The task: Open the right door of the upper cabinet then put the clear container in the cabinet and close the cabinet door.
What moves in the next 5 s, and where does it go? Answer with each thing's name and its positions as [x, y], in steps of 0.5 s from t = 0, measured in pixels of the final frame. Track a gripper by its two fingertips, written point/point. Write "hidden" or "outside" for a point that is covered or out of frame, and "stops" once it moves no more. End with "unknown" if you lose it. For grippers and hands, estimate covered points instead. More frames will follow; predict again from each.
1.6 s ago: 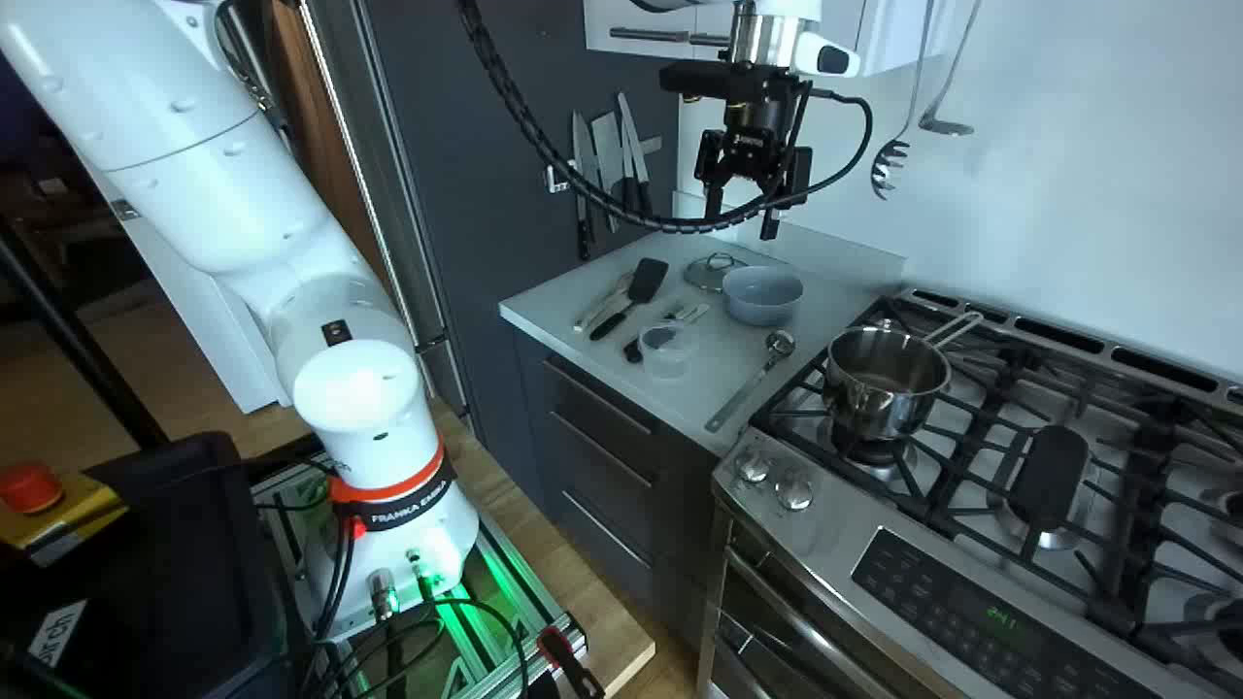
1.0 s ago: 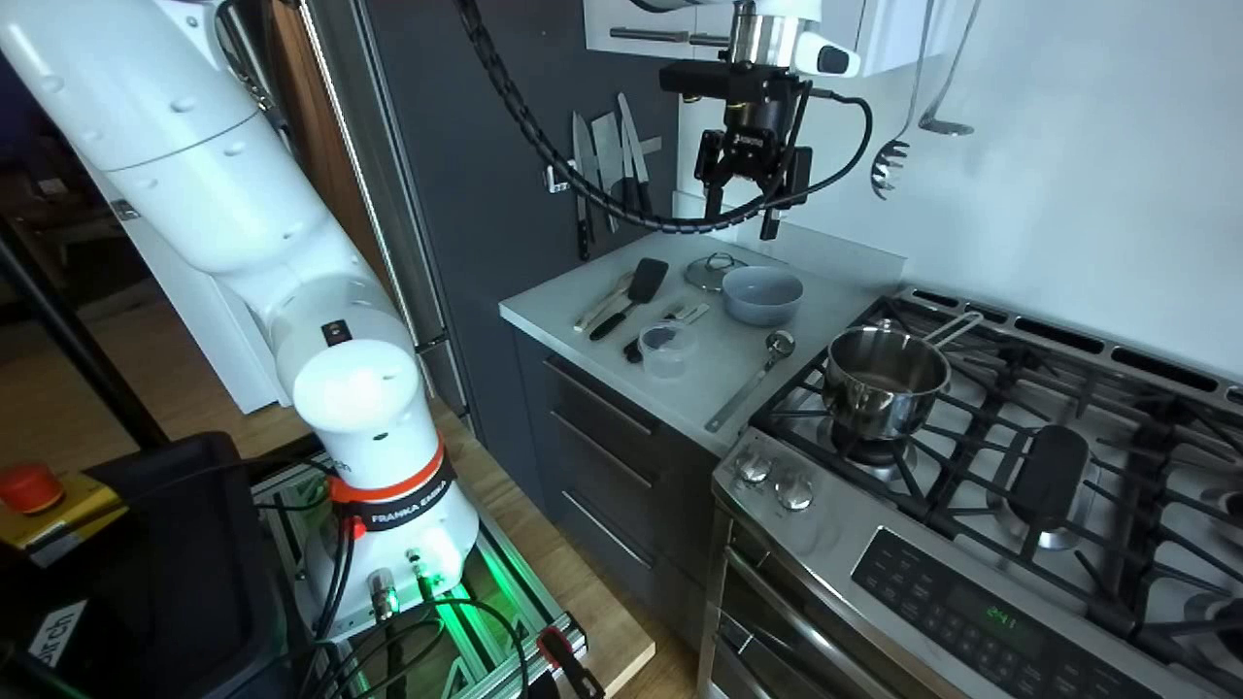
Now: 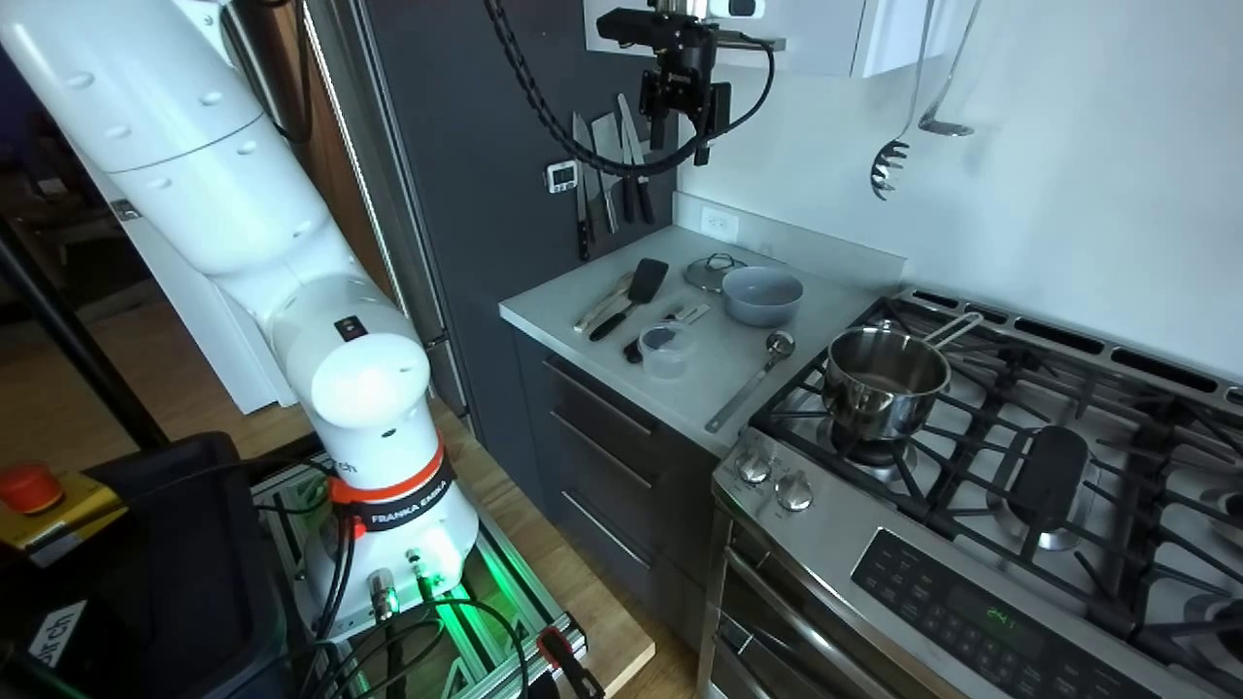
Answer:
gripper: [702, 165]/[660, 152] [702, 155]/[666, 137] [694, 118]/[676, 89] [695, 101]/[684, 69] [704, 72]/[694, 32] [702, 72]/[700, 28] [701, 78]/[706, 32] [706, 80]/[715, 32] [705, 87]/[717, 40] stops

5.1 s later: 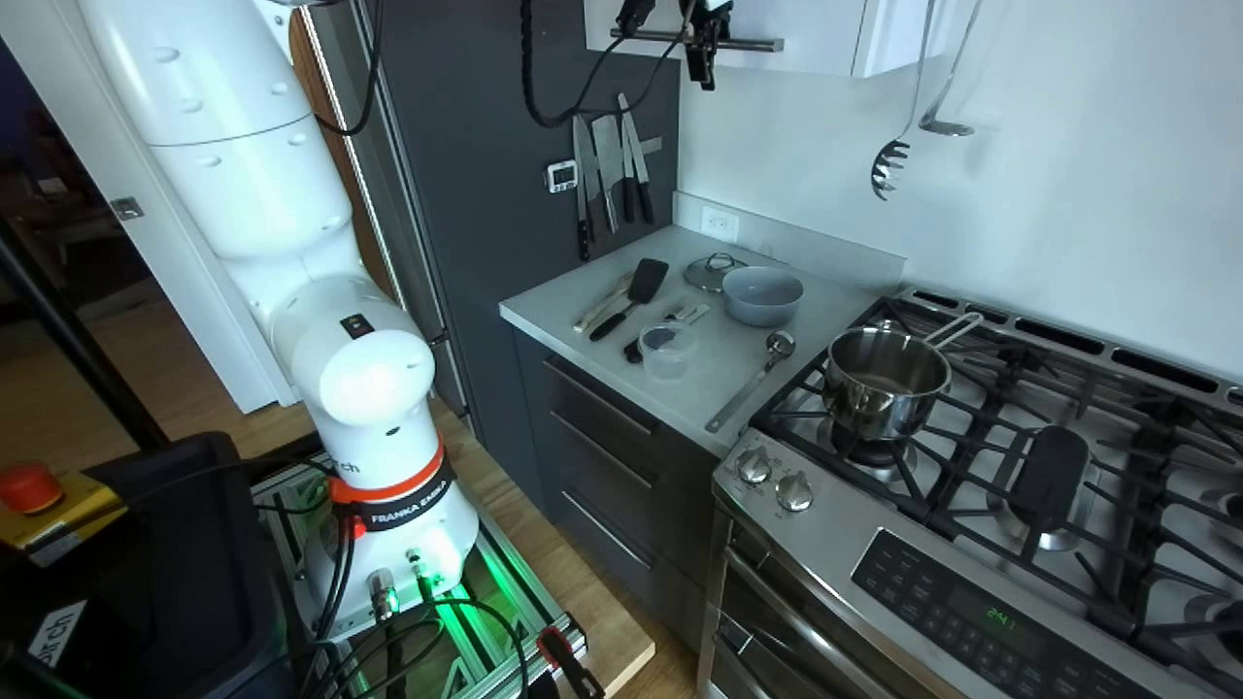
gripper: [711, 89]/[724, 48] [714, 91]/[719, 51] [716, 97]/[716, 60] [719, 100]/[715, 64] [723, 109]/[720, 72] [724, 107]/[721, 71] [733, 100]/[726, 63] [739, 110]/[728, 73] [748, 107]/[735, 68] [757, 107]/[742, 66] [784, 82]/[767, 37]

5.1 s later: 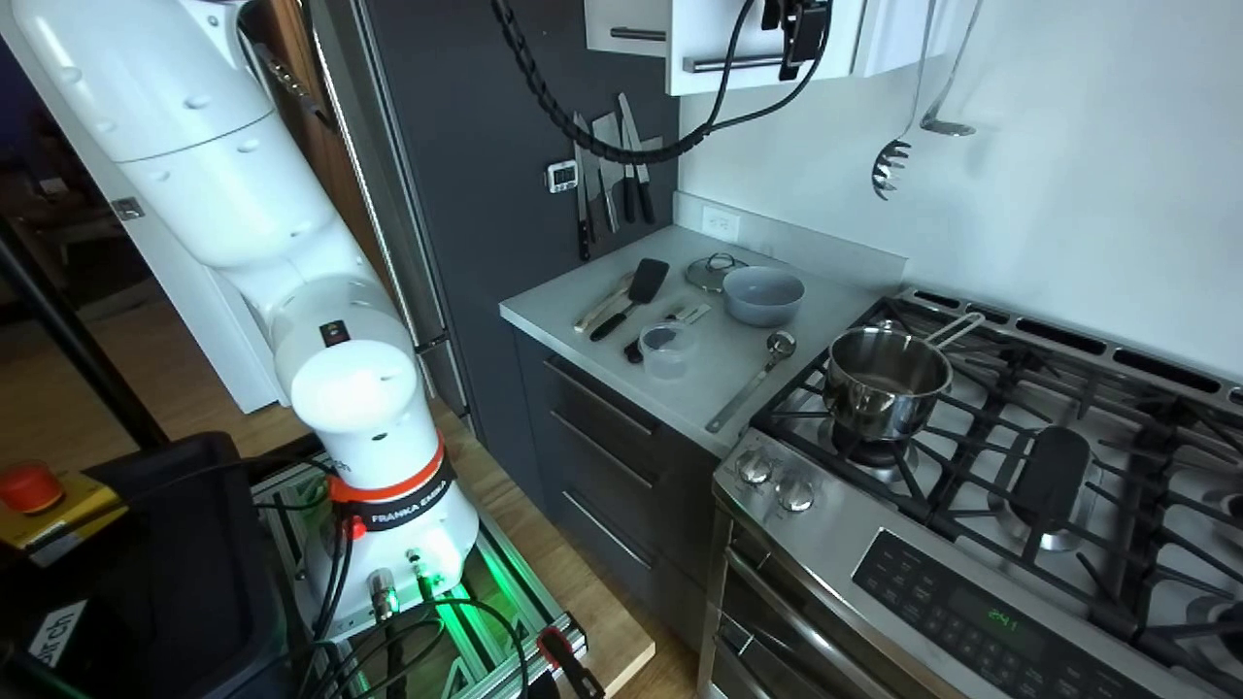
gripper: [788, 80]/[770, 34] [806, 68]/[785, 20] [779, 102]/[757, 52] [747, 156]/[728, 104] [740, 172]/[723, 119] [736, 189]/[719, 137] [727, 253]/[700, 204] [708, 287]/[673, 243] [704, 287]/[668, 243] [693, 304]/[652, 270] [706, 328]/[664, 298]

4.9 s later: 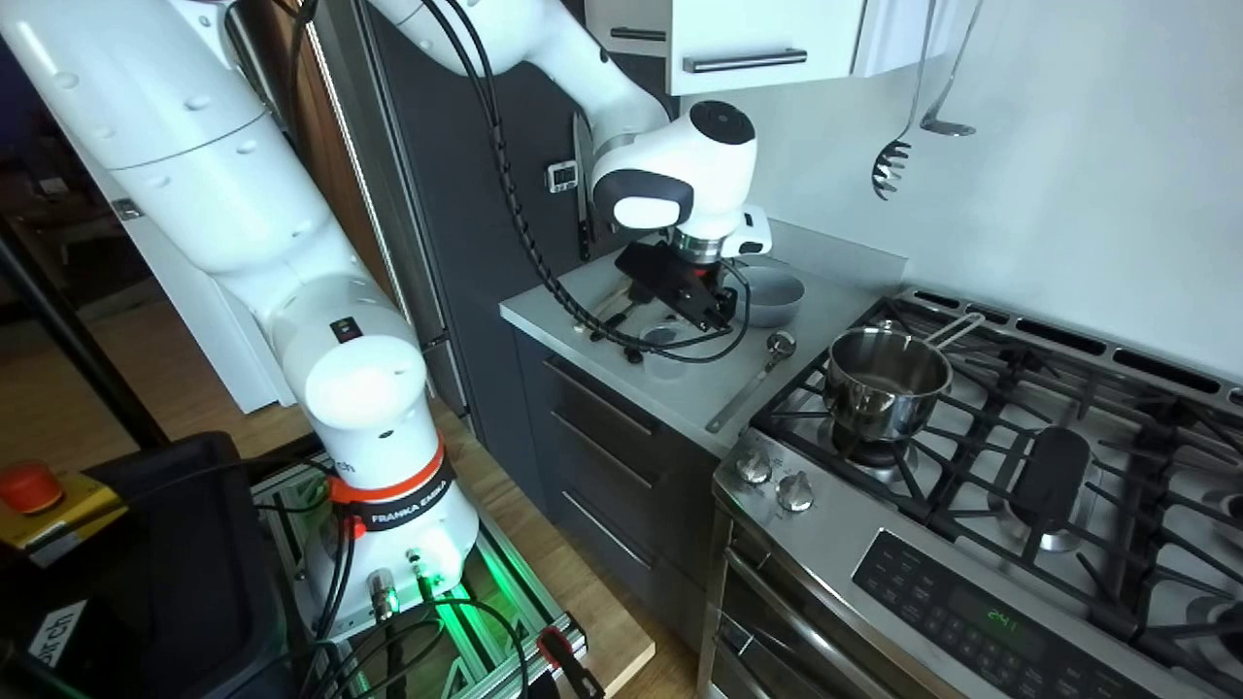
clear plastic container: [664, 349] [664, 349] [664, 349] [664, 349] [664, 349] [664, 349] [664, 349] [664, 349] [662, 346] [641, 334] [616, 310]
gripper: [706, 328]/[664, 298] [706, 330]/[662, 305] [711, 349]/[678, 319] [701, 363]/[677, 330] [697, 363]/[677, 330] [681, 369]/[673, 335] [679, 374]/[675, 345] [677, 370]/[676, 361] [677, 363]/[676, 360] [662, 345]/[661, 342] [629, 329]/[627, 326]

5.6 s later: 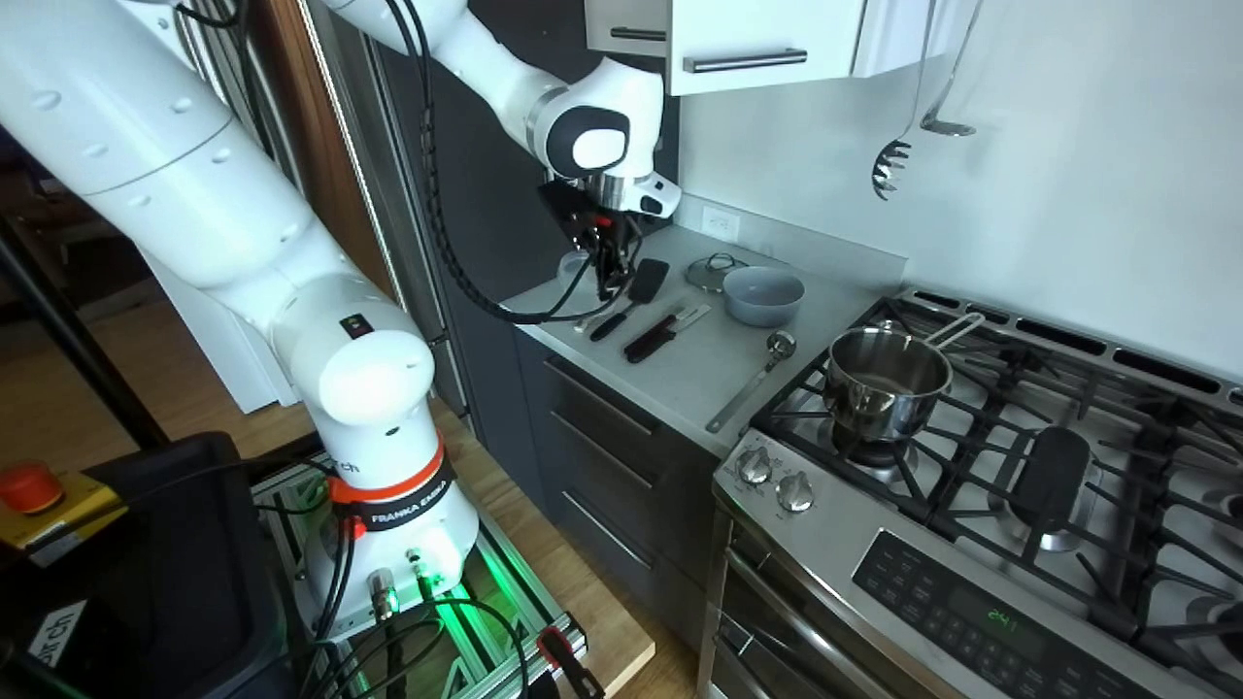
clear plastic container: [585, 278] [580, 257] [575, 237] [572, 215] [580, 183] [586, 170] [593, 145] [614, 125] [632, 107] [643, 86] [663, 39]
gripper: [607, 301]/[605, 298] [592, 286]/[590, 283] [593, 267]/[590, 264] [588, 232]/[585, 229] [594, 195]/[593, 192] [597, 190]/[595, 187] [602, 156]/[601, 153] [616, 132]/[615, 130] [635, 123]/[634, 121] [648, 97]/[648, 94] [680, 57]/[681, 54]

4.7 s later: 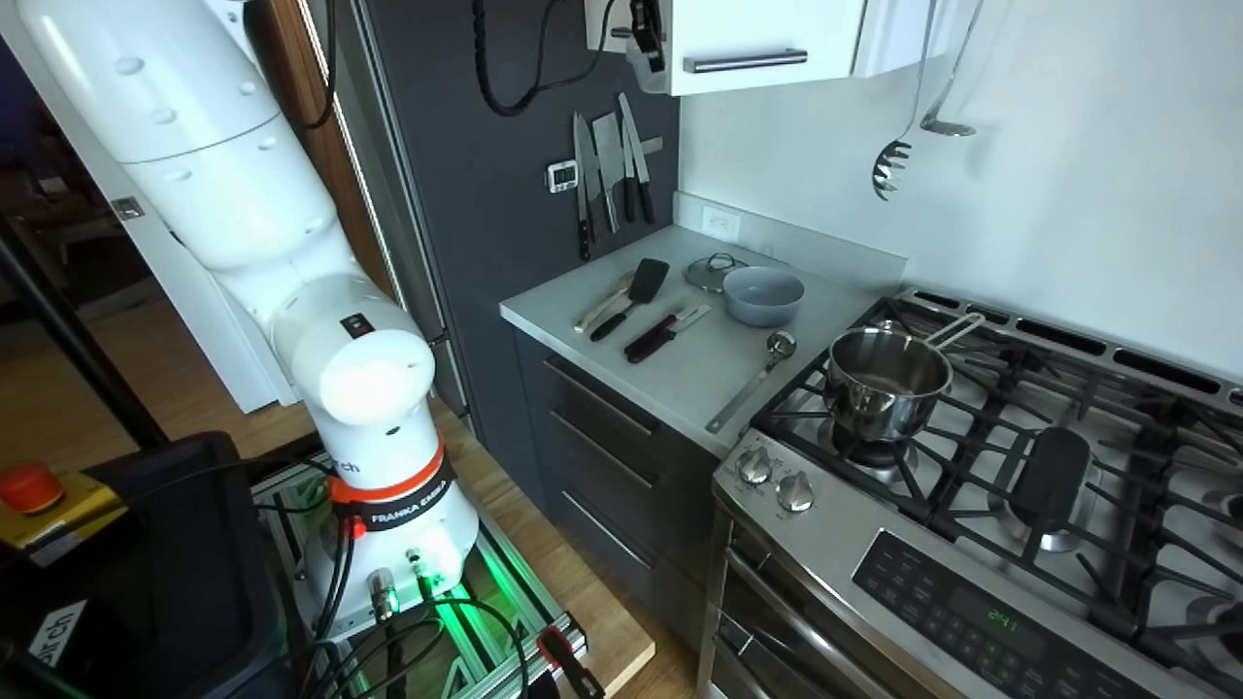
clear plastic container: [653, 60] [670, 23] [674, 12] hidden hidden hidden hidden hidden hidden hidden hidden
gripper: [661, 71]/[661, 69] [690, 51]/[691, 48] [693, 46]/[694, 43] [711, 22]/[712, 19] [727, 13]/[728, 10] [739, 9]/[740, 6] [744, 8]/[746, 3] [743, 16]/outside outside outside outside

